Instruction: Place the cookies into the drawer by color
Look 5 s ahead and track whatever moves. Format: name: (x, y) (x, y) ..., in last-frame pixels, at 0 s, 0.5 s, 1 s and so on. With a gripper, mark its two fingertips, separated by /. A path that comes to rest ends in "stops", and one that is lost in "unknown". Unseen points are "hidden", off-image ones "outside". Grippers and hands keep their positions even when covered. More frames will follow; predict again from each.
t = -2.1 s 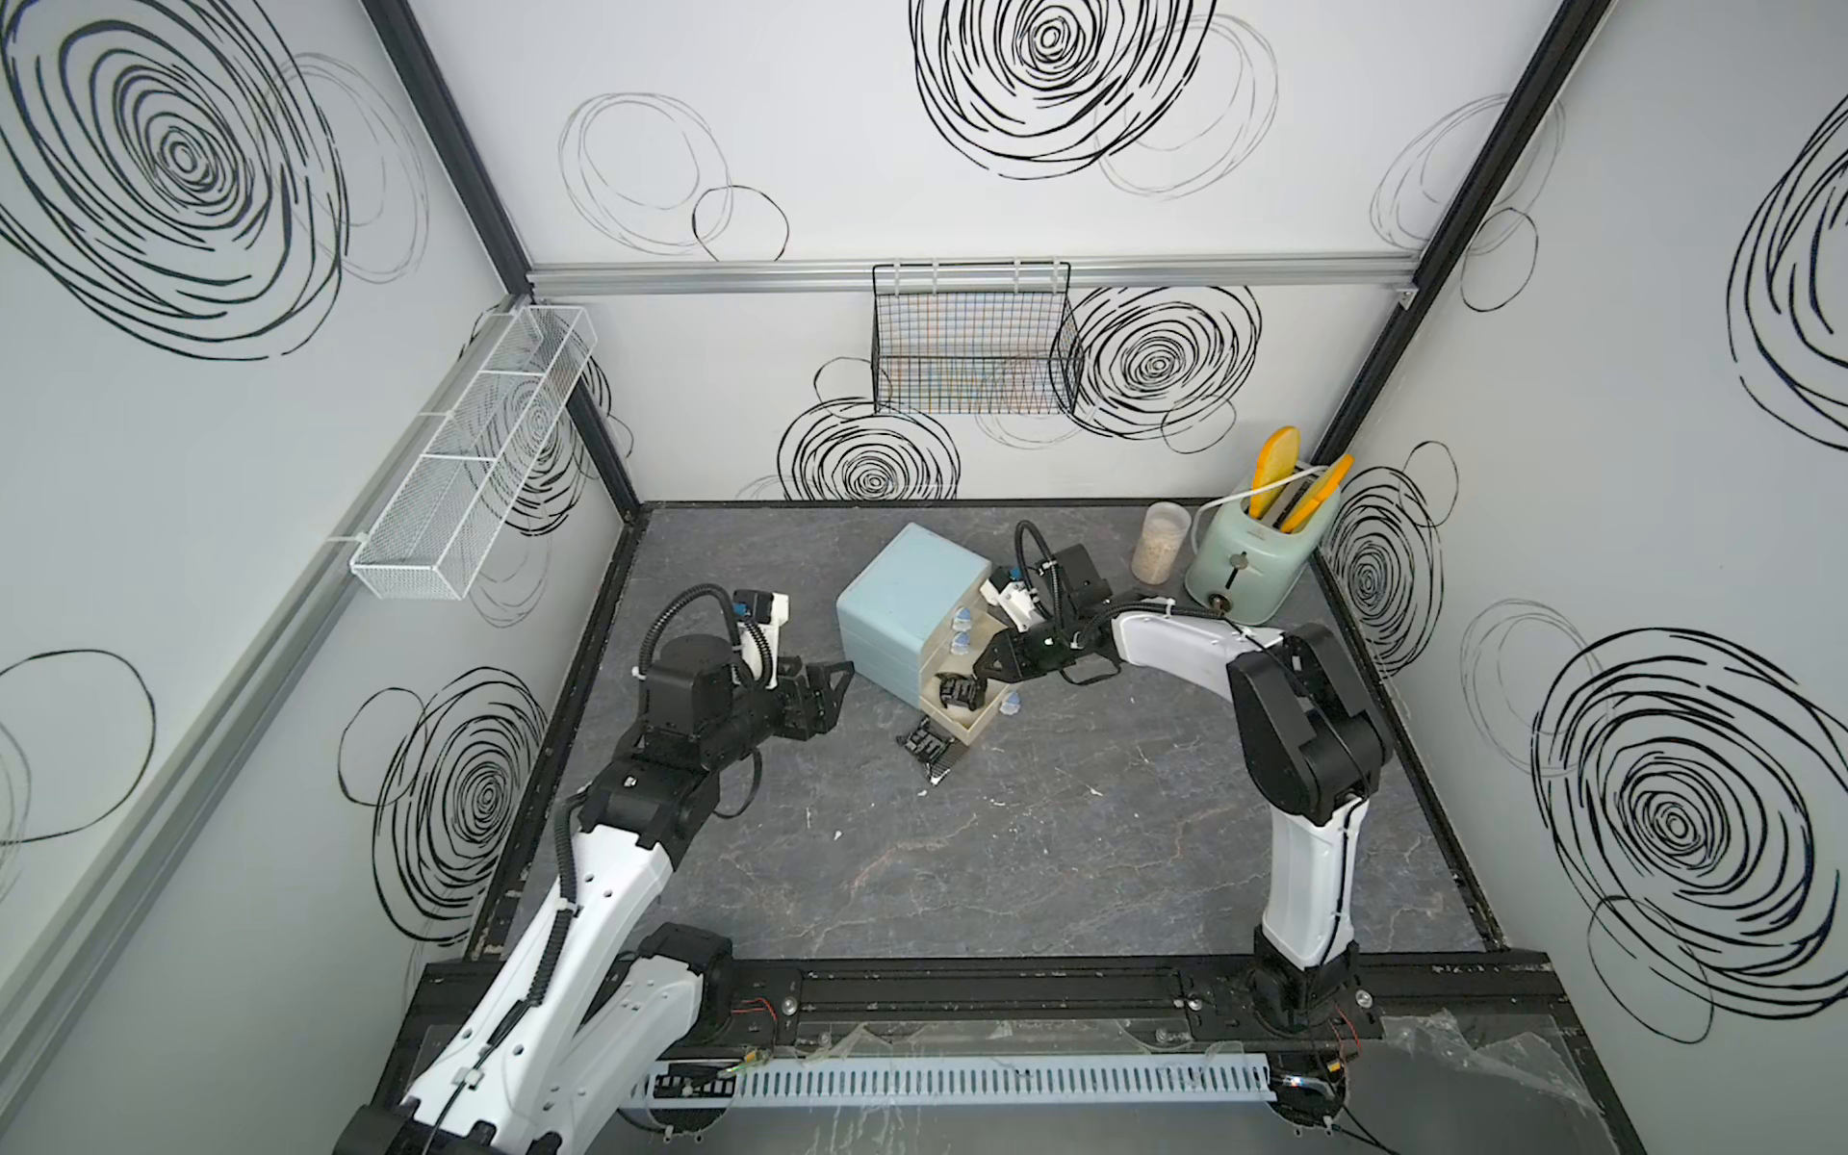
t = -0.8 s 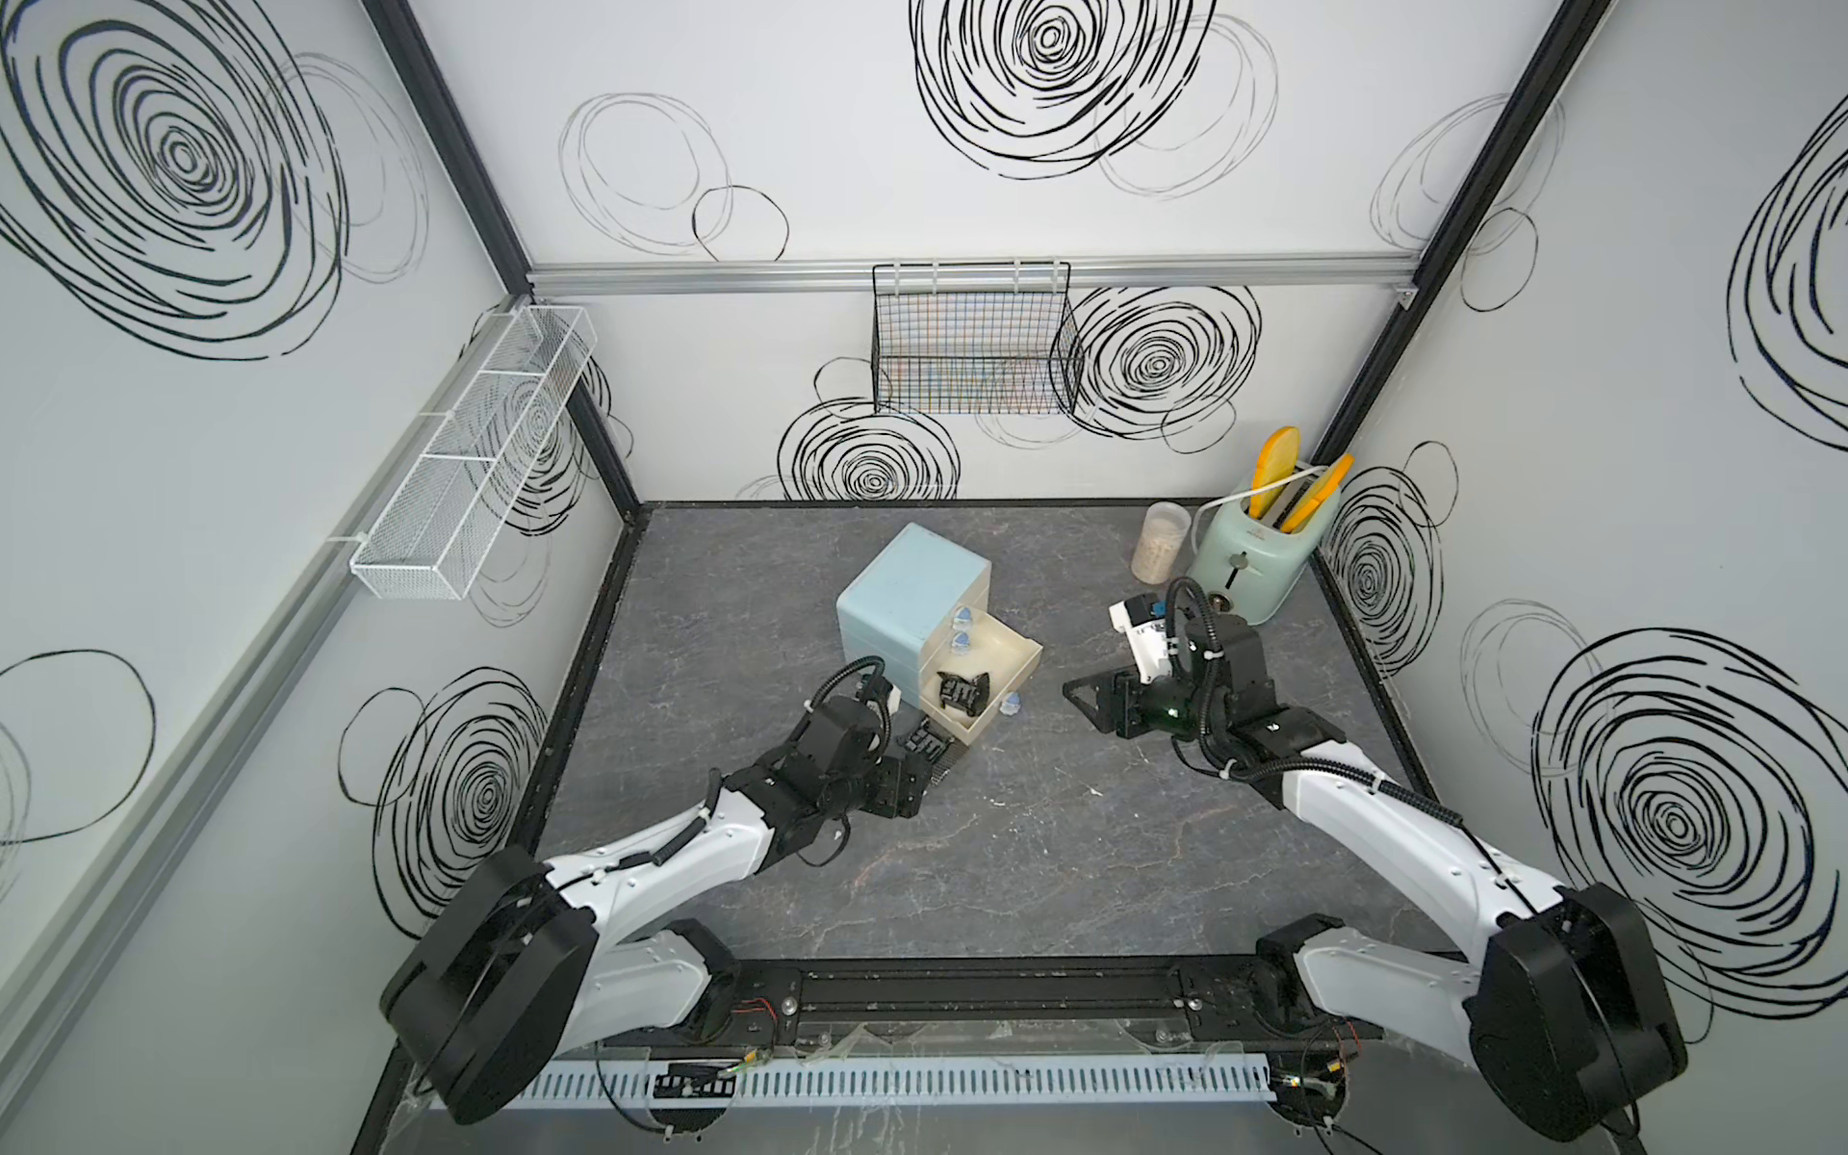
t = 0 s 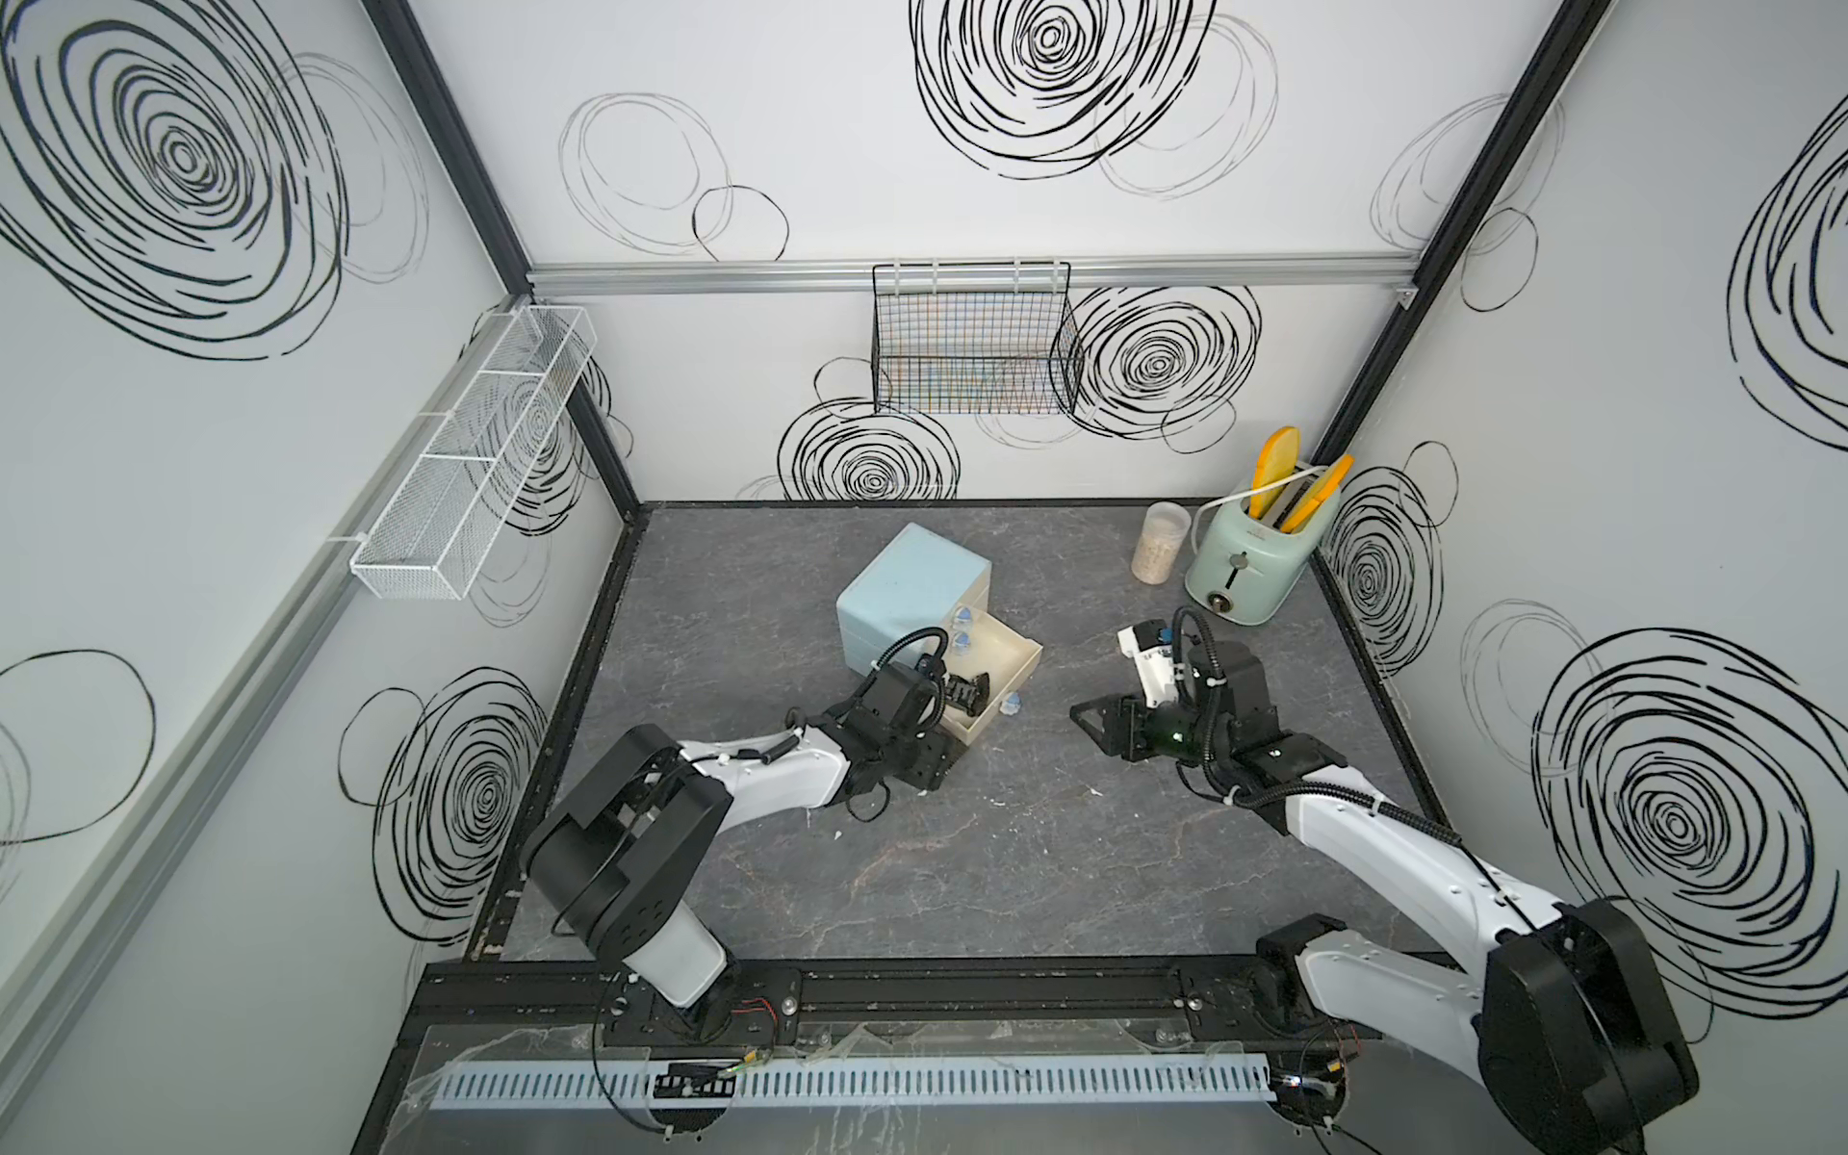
black cookie packet: (935, 754) (928, 767) (921, 780) (926, 788) (938, 793) (950, 797) (944, 795) (955, 769) (998, 725) (1026, 685) (1013, 663)
left gripper: (959, 745)/(941, 774) (949, 756)/(933, 785) (939, 767)/(924, 796) (938, 773)/(926, 803) (943, 776)/(934, 807) (947, 780)/(941, 811) (947, 773)/(941, 809) (924, 729)/(914, 772) (888, 694)/(875, 737) (863, 681)/(848, 722) (858, 681)/(843, 722)
right gripper: (1094, 739)/(1068, 710) (1091, 749)/(1064, 721) (1087, 758)/(1059, 732) (1054, 774)/(1033, 749) (1002, 794)/(993, 770) (950, 814)/(953, 791) (946, 810)/(949, 793) (964, 783)/(966, 771) (1013, 740)/(1014, 729) (1042, 702)/(1042, 690) (1025, 676)/(1024, 664)

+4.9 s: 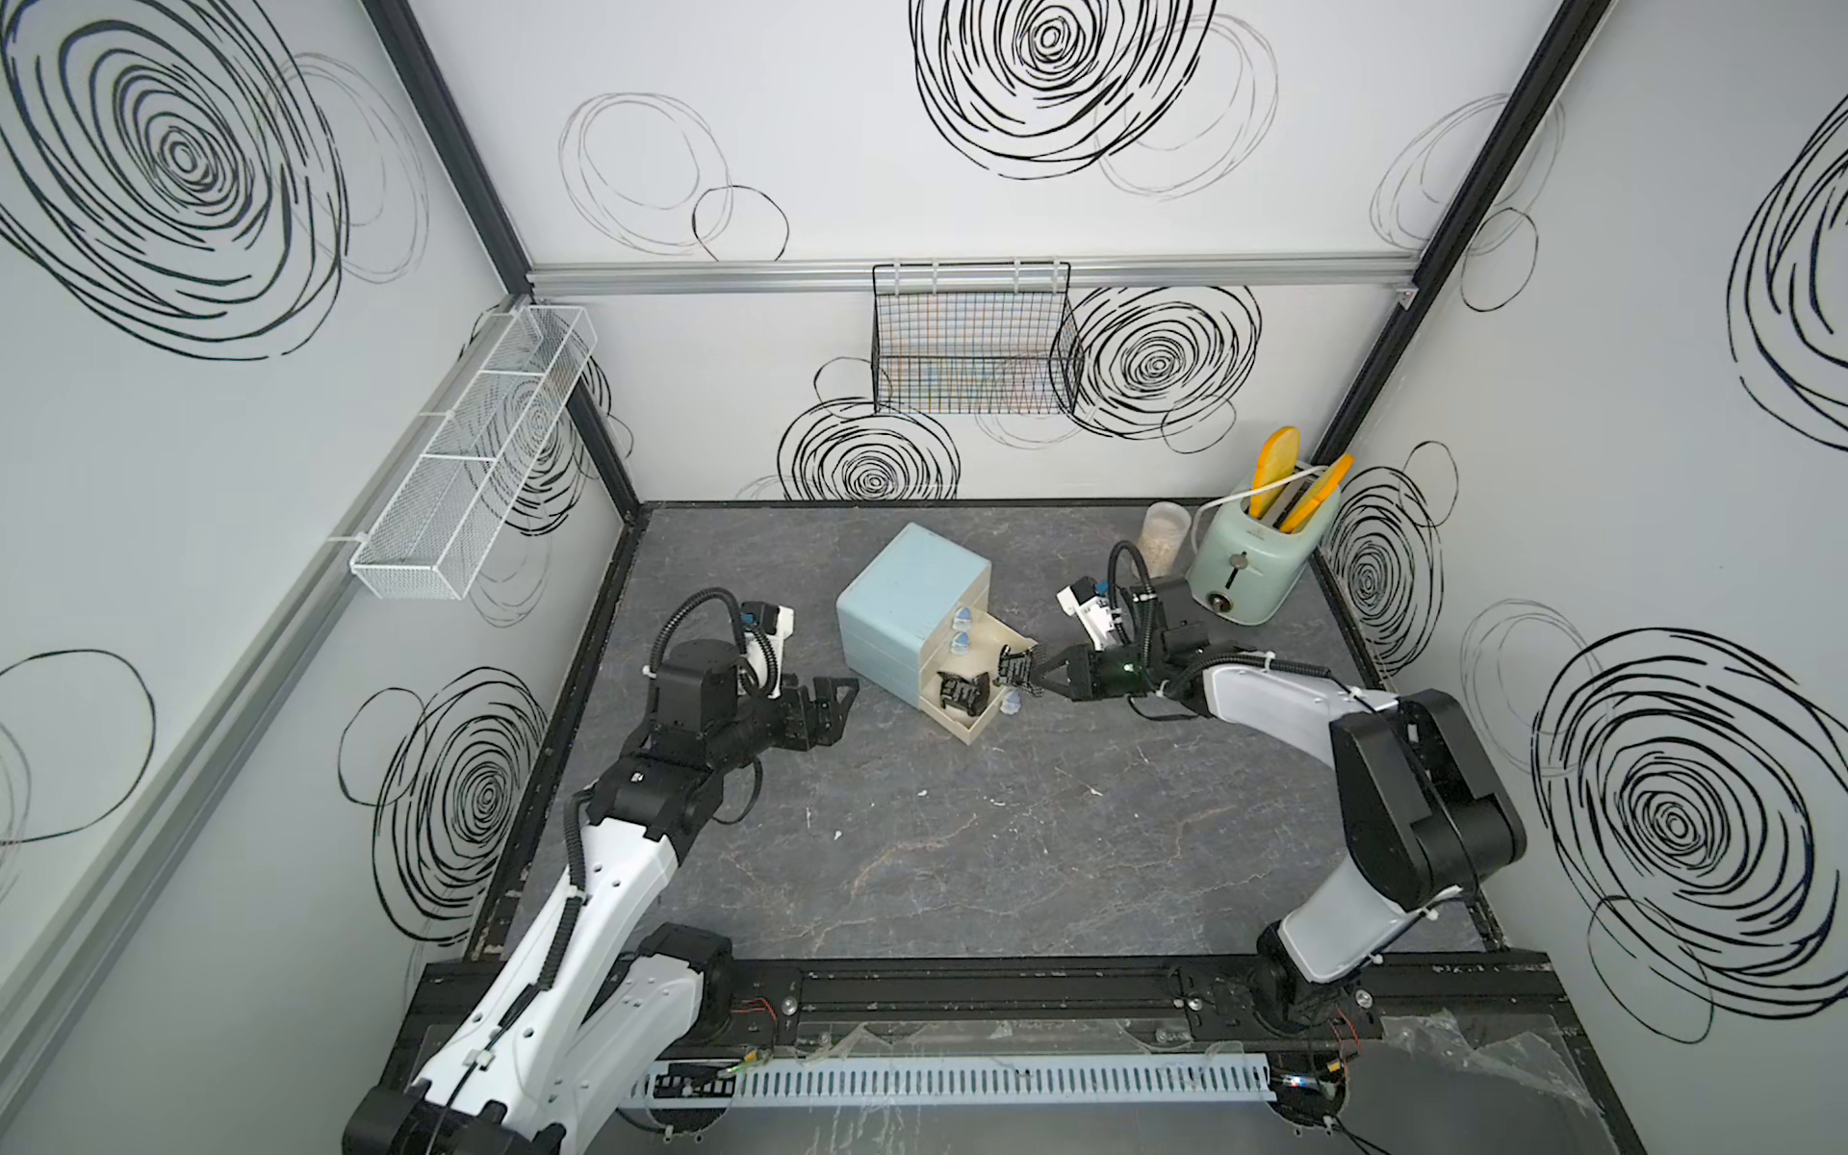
black cookie packet: (1016, 667) (1002, 651) (990, 646) (985, 651) (985, 657) (985, 662) (985, 664) (985, 664) (985, 664) (982, 662) (972, 655)
left gripper: (858, 681)/(843, 722) (858, 681)/(843, 722) (858, 681)/(843, 722) (858, 681)/(843, 722) (858, 679)/(843, 720) (858, 654)/(847, 695) (863, 608)/(856, 645) (882, 565)/(873, 598) (904, 557)/(889, 586) stops
right gripper: (1028, 681)/(1028, 670) (1016, 661)/(1014, 649) (1003, 653)/(1000, 641) (997, 655)/(994, 641) (998, 647)/(993, 633) (1016, 655)/(1010, 641) (1029, 686)/(1024, 671) (1031, 710)/(1025, 697) (1016, 713)/(1011, 702) (1000, 712)/(995, 700) (987, 699)/(982, 687)

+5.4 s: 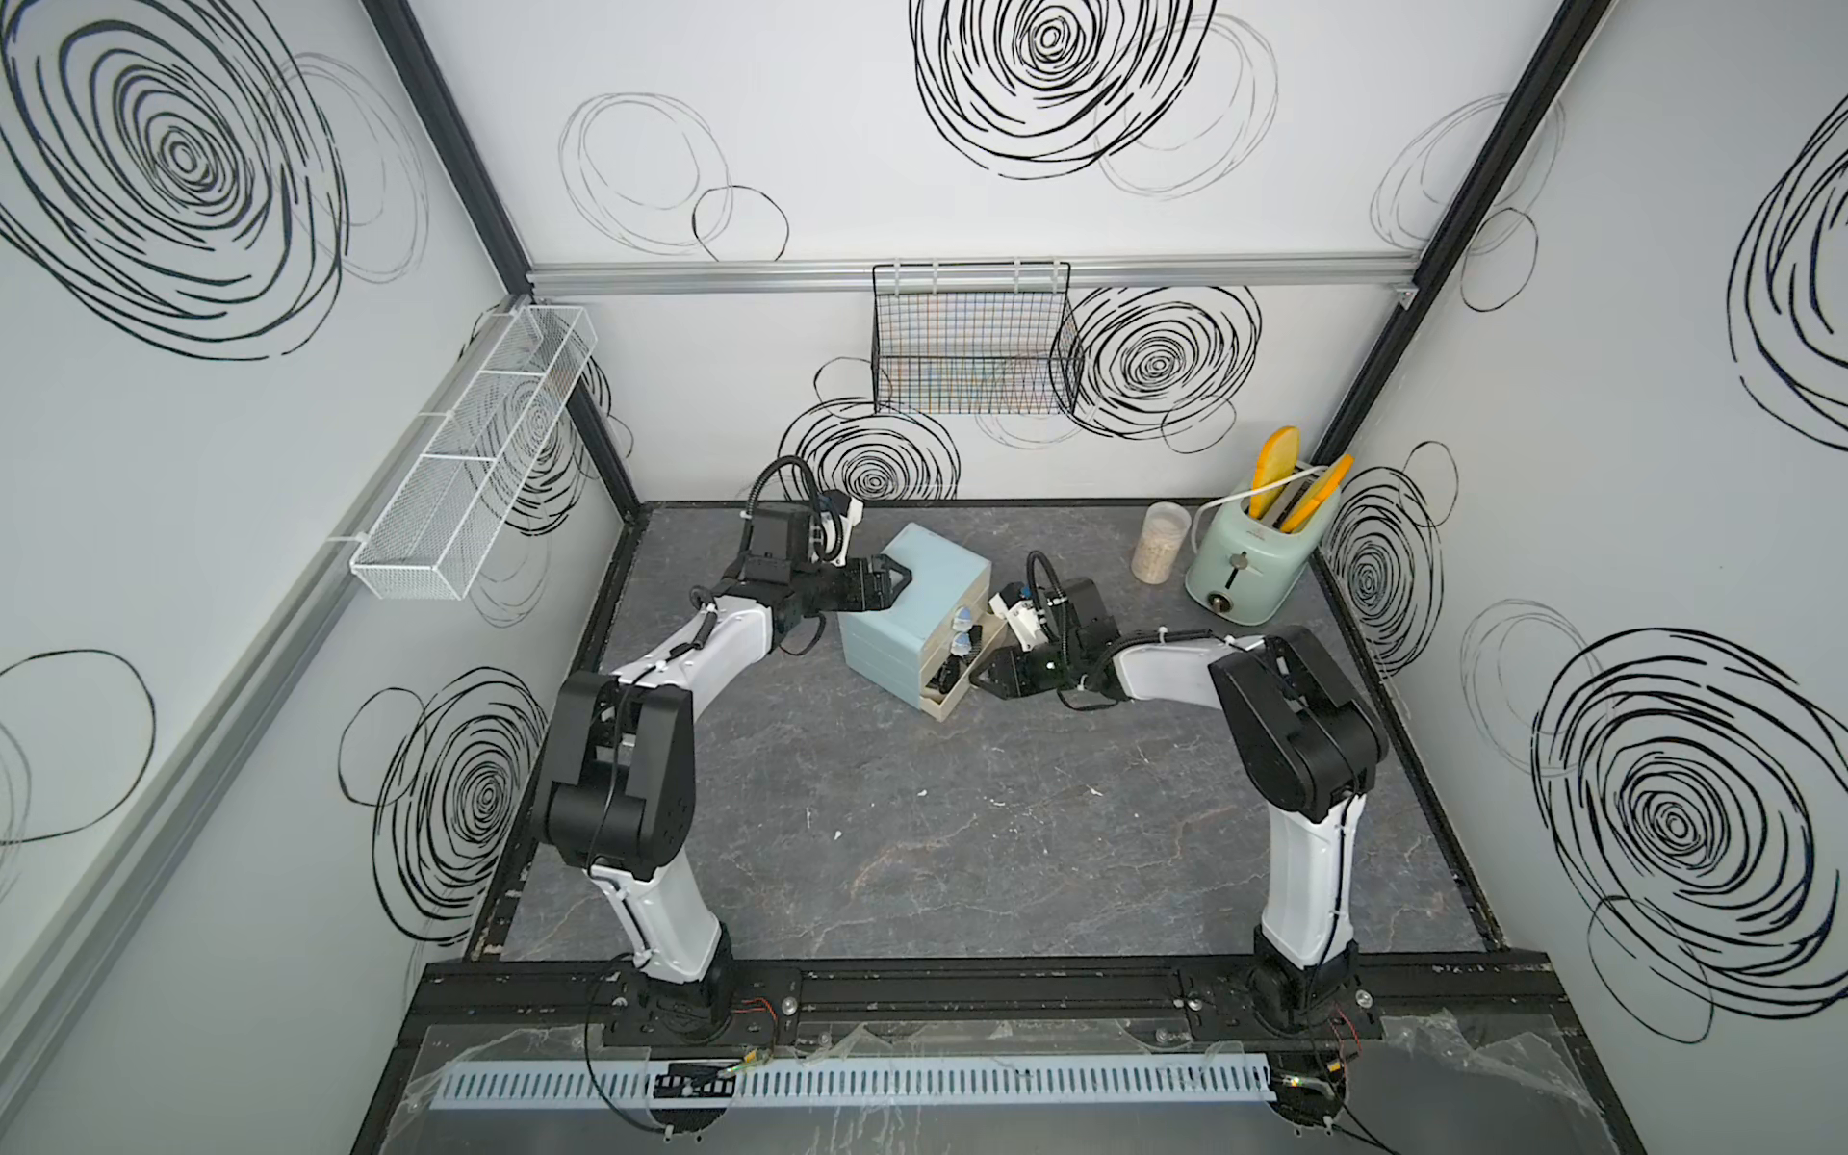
left gripper: (913, 569)/(895, 595) (911, 571)/(893, 596) (908, 573)/(892, 599) (907, 575)/(892, 601) (906, 574)/(892, 600) (882, 567)/(873, 600) (829, 576)/(835, 622) (799, 606)/(813, 657) (797, 621)/(810, 674) (795, 635)/(807, 692) (799, 644)/(806, 701)
right gripper: (976, 687)/(970, 676) (968, 681)/(962, 669) (960, 675)/(955, 663) (958, 674)/(952, 662) (957, 677)/(951, 665) (989, 691)/(975, 672) (1052, 695)/(1036, 656) (1105, 687)/(1099, 637) (1138, 693)/(1139, 642) (1171, 699)/(1179, 648) (1183, 707)/(1194, 651)

